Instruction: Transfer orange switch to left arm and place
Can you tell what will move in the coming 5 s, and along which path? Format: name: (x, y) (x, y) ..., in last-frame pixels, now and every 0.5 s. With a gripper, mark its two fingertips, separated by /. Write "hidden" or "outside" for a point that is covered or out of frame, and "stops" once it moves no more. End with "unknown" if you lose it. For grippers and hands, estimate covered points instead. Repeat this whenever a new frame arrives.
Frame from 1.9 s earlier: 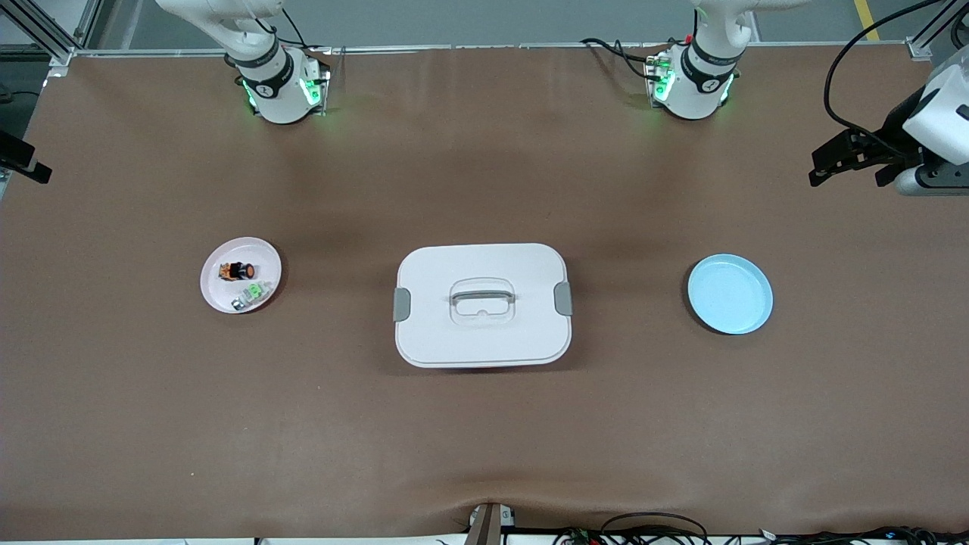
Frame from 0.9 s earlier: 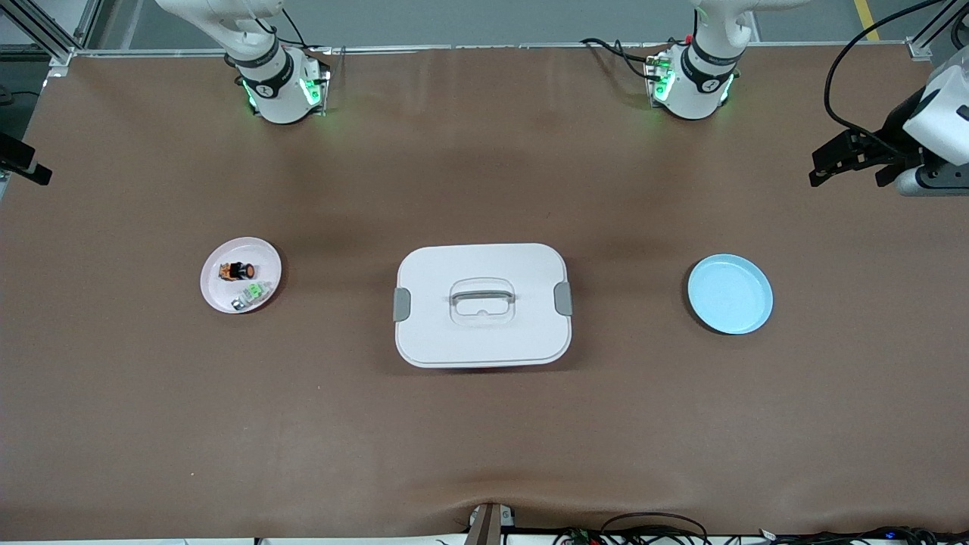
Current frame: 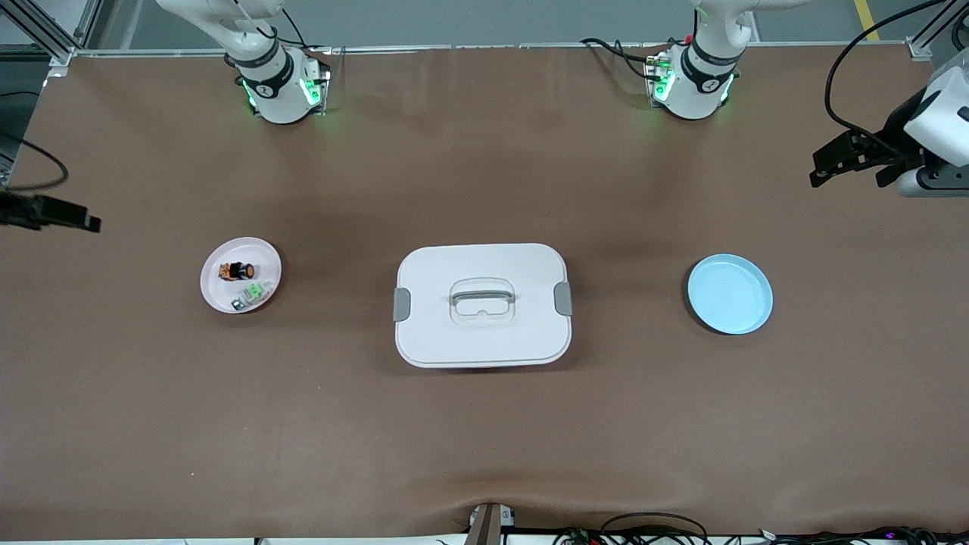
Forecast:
robot's right gripper: (42, 223)/(96, 225) (77, 258)/(122, 261) (128, 265)/(169, 268) (163, 255)/(201, 257) (184, 254)/(220, 254) (193, 264)/(229, 265) (209, 273)/(245, 274) (212, 272)/(247, 272) (214, 272)/(249, 271) (218, 272)/(248, 272) (226, 270)/(251, 272)

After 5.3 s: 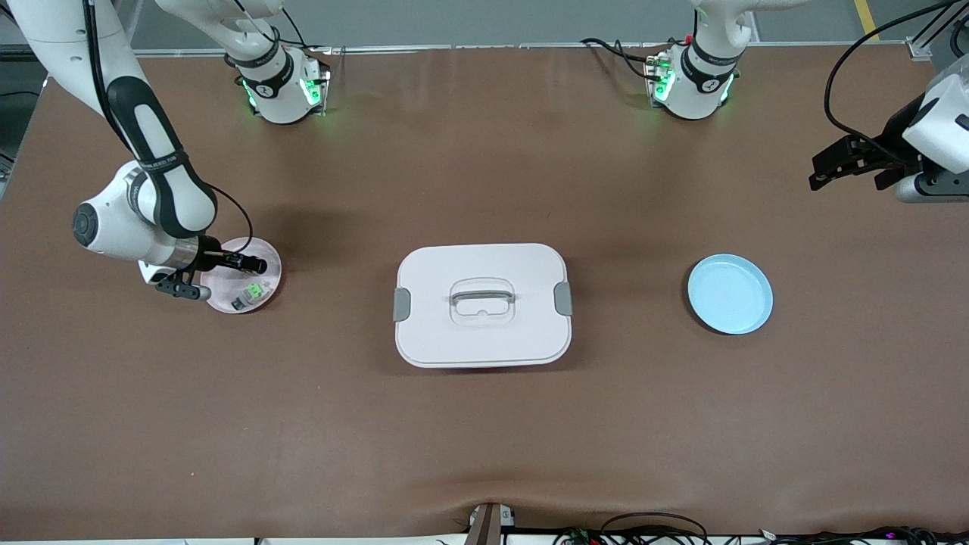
orange and black switch: (250, 265) (255, 259) (264, 253) (300, 239) (335, 221) (371, 202) (401, 184) (430, 165) (447, 160) (461, 160) (468, 162)
robot's left gripper: (814, 185)/(874, 185) (803, 172)/(858, 174) (801, 134)/(833, 148) (699, 135)/(726, 157) (589, 141)/(617, 164) (520, 146)/(549, 165) (478, 132)/(509, 149) (461, 132)/(492, 148) (449, 140)/(480, 155) (446, 144)/(477, 158) (447, 150)/(468, 159)
robot's right gripper: (240, 262)/(262, 267) (245, 253)/(264, 265) (258, 245)/(277, 263) (295, 229)/(314, 251) (325, 212)/(344, 240) (368, 192)/(386, 224) (401, 170)/(418, 203) (429, 158)/(446, 193) (445, 144)/(462, 179) (462, 142)/(478, 177) (463, 143)/(479, 178)

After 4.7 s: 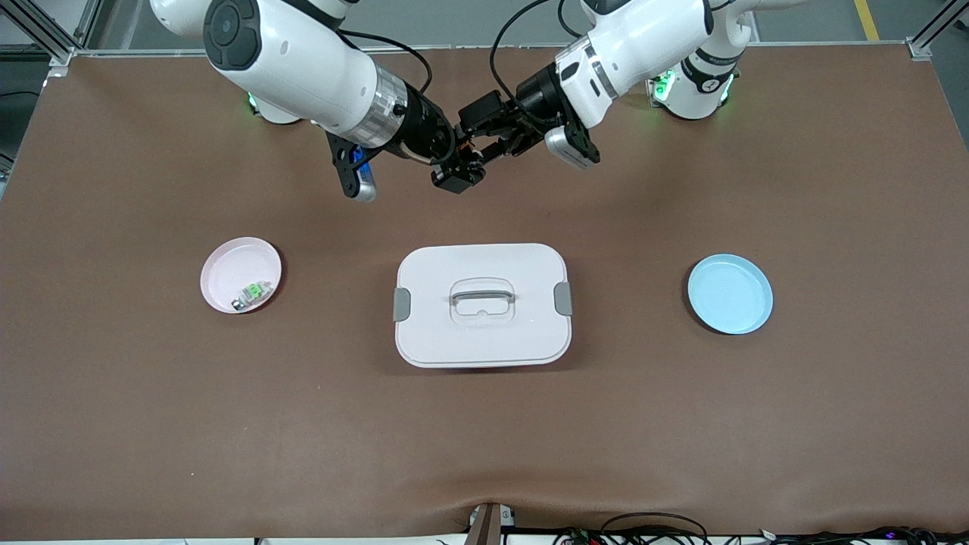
orange and black switch: (466, 160) (469, 164) (471, 167) (473, 167) (478, 154) (528, 148) (627, 153) (729, 175) (801, 189) (840, 209) (810, 239)
robot's left gripper: (446, 144)/(477, 159) (448, 152)/(461, 158) (449, 153)/(460, 158) (449, 154)/(461, 159) (455, 142)/(468, 148) (504, 136)/(518, 142) (608, 134)/(625, 138) (706, 161)/(725, 160) (811, 189)/(826, 183) (832, 221)/(838, 207) (806, 255)/(805, 238)
robot's right gripper: (463, 143)/(479, 179) (464, 143)/(479, 178) (463, 143)/(479, 178) (439, 149)/(461, 195) (351, 174)/(384, 211) (256, 205)/(302, 224) (168, 234)/(223, 235) (101, 248)/(161, 238) (85, 252)/(147, 242) (61, 256)/(123, 247) (20, 242)/(87, 236)

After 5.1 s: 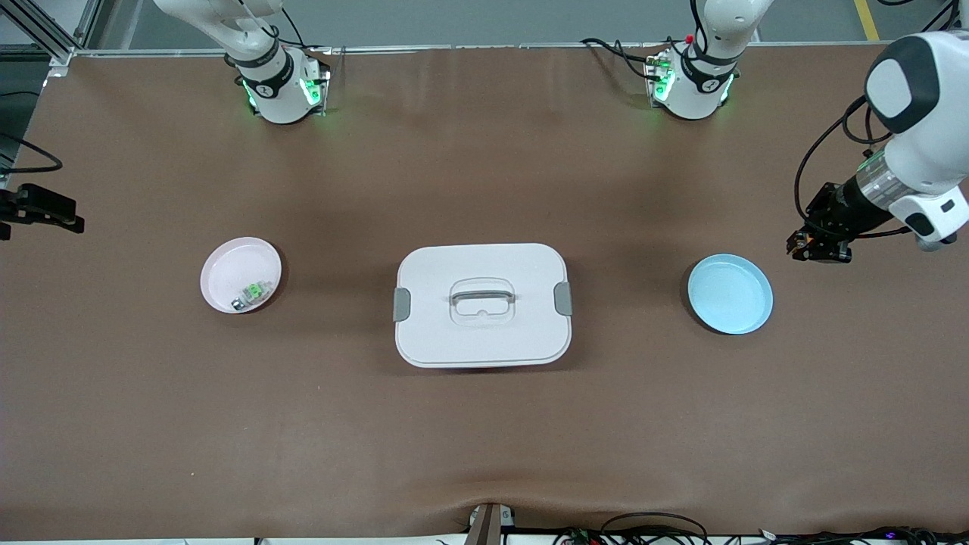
orange and black switch: (801, 245) (777, 247) (755, 259) (741, 272) (732, 284) (729, 289) stops
robot's left gripper: (799, 258)/(798, 241) (773, 258)/(772, 243) (750, 268)/(749, 254) (736, 281)/(736, 267) (724, 294)/(723, 280) (720, 298)/(720, 284) (719, 297)/(719, 284) (723, 307)/(723, 279) (724, 319)/(725, 282) (727, 323)/(727, 286) (727, 327)/(727, 289)
robot's right gripper: (12, 234)/(80, 227) (5, 223)/(63, 218) outside/(57, 207) outside/(61, 199) (5, 203)/(71, 197) (8, 195)/(71, 194) (13, 194)/(75, 195) stops

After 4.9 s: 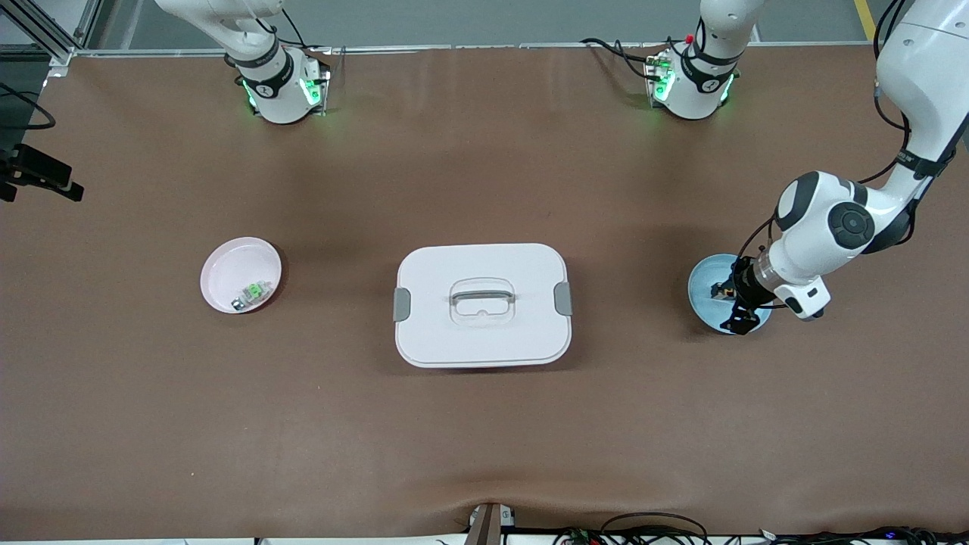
robot's left gripper: (724, 326)/(724, 289) (731, 319)/(741, 285) (726, 306)/(755, 285) (728, 293)/(771, 290) (749, 284)/(796, 282) (777, 275)/(829, 275) (792, 258)/(846, 258) (809, 245)/(866, 246) (813, 236)/(872, 237) (812, 227)/(872, 228) (819, 224)/(880, 225)

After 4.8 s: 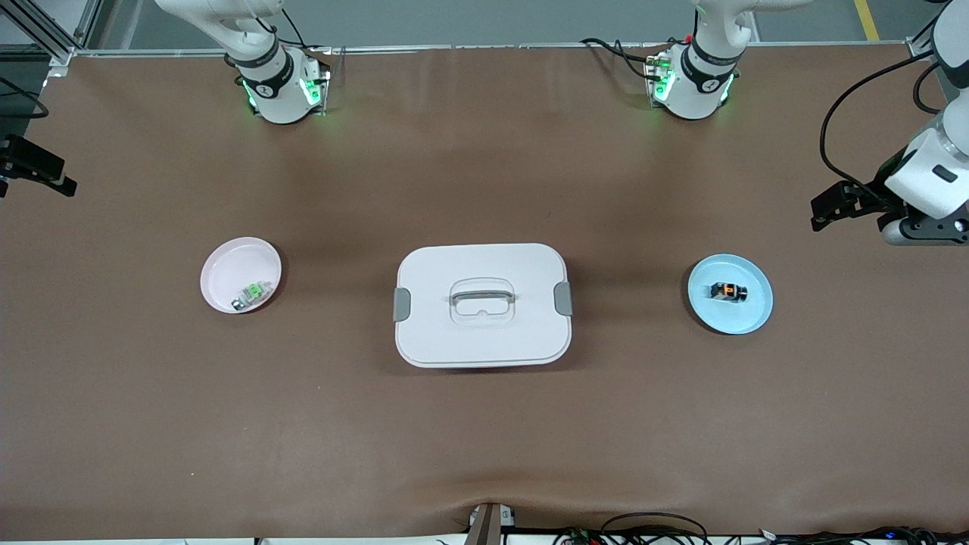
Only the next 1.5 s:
robot's left gripper: (817, 226)/(877, 227) (827, 207)/(890, 207) (824, 173)/(890, 175) (823, 171)/(888, 172)

